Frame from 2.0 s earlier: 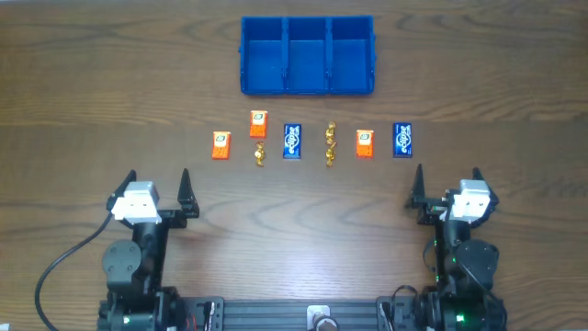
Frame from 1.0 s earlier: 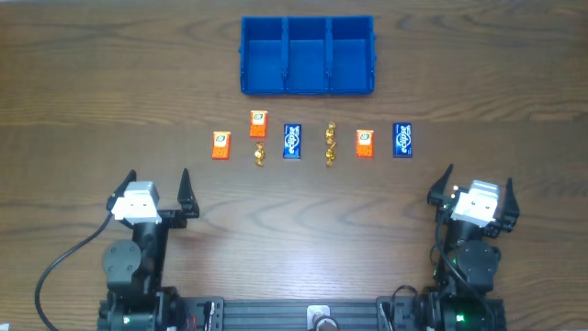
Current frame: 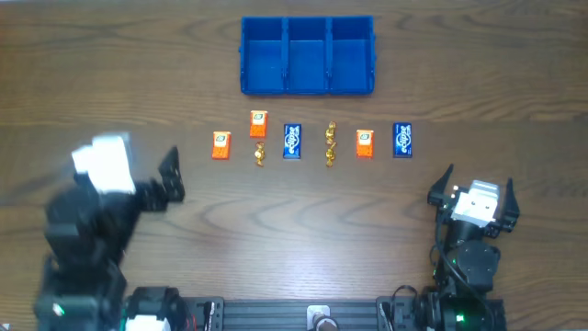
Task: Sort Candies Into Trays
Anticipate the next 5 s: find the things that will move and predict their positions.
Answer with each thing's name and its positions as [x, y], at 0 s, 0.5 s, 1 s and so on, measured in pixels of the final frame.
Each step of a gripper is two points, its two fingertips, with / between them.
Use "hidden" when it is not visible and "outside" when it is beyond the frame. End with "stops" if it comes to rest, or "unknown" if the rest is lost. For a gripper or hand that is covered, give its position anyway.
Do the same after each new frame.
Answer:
orange Tic Tac box: [220, 145] [220, 145] [220, 145] [220, 145] [220, 145] [219, 145] [219, 145] hidden hidden hidden [266, 74]
robot's left gripper: [127, 126]/[185, 133] [169, 108]/[216, 105] [201, 121]/[242, 120] [219, 127]/[257, 132] [218, 128]/[255, 133] [222, 129]/[249, 133] [230, 130]/[241, 131] [237, 96]/[251, 97] [268, 11]/[285, 11] [279, 32]/[294, 32] [267, 23]/[298, 22]

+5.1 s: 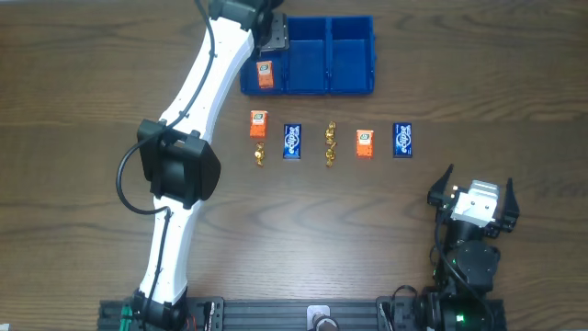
robot's left gripper: [266, 22]/[299, 21] [252, 20]/[291, 18] [254, 93]/[287, 91] [264, 112]/[295, 110] [262, 110]/[292, 111] [260, 113]/[288, 115] [266, 115]/[283, 116] [274, 114]/[287, 115] [291, 17]/[308, 17] [284, 19]/[299, 19] [274, 20]/[289, 20]

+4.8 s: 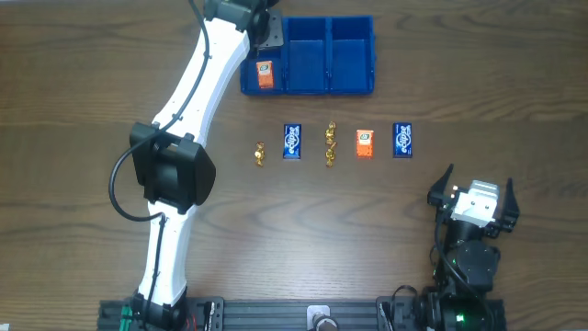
orange Tic Tac box: [365, 143] [365, 143] [365, 143] [365, 143] [365, 143] [365, 143] [365, 143] [365, 143] [362, 117] [263, 27] [254, 38]
robot's left gripper: [275, 19]/[289, 18] [263, 23]/[298, 22] [306, 22]/[344, 23] [378, 106]/[428, 110] [369, 137]/[412, 140] [368, 139]/[406, 140] [377, 140]/[397, 140] [382, 139]/[396, 140] [376, 98]/[392, 98] [276, 2]/[294, 0] [265, 16]/[280, 16]

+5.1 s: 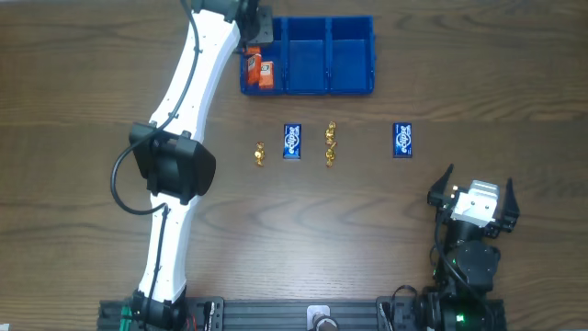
orange Tic Tac box: [253, 40] [266, 61] [274, 74] stops
robot's left gripper: [267, 19]/[283, 19] [272, 22]/[288, 23] [266, 12]/[300, 13] outside [103, 138]/[163, 141] [133, 158]/[187, 166] [155, 156]/[205, 169] stops
robot's right gripper: [453, 166]/[508, 178] [453, 166]/[508, 178] [453, 166]/[508, 178] [453, 166]/[508, 178] [454, 166]/[508, 178] [454, 166]/[508, 178] [454, 166]/[508, 178] [454, 166]/[508, 178] [453, 166]/[508, 178] [453, 166]/[508, 178] [421, 145]/[480, 136]

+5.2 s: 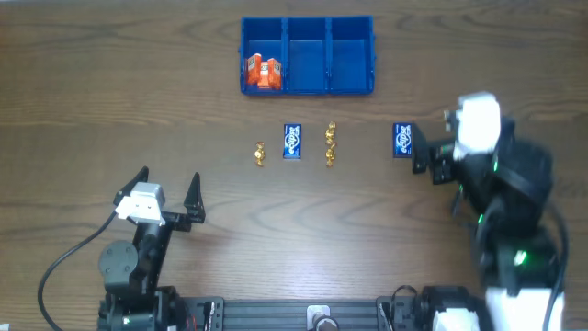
robot's right gripper: [414, 123]/[471, 110] [397, 102]/[445, 95] [391, 128]/[434, 130] [385, 140]/[425, 142] [389, 140]/[422, 142] [402, 140]/[411, 140] [398, 122]/[409, 122] [342, 24]/[357, 24] [305, 46]/[318, 46] [306, 41]/[319, 41] [305, 33]/[318, 33]

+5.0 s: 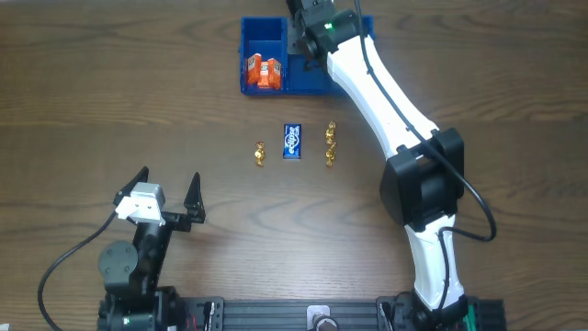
robot's right gripper: [305, 33]/[318, 33] [296, 32]/[322, 33] [301, 51]/[329, 50] [275, 116]/[314, 115] [274, 139]/[308, 140] [281, 142]/[312, 144] [283, 143]/[306, 144] [289, 143]/[300, 144] [295, 68]/[310, 69] [296, 15]/[310, 15] [302, 29]/[316, 29]

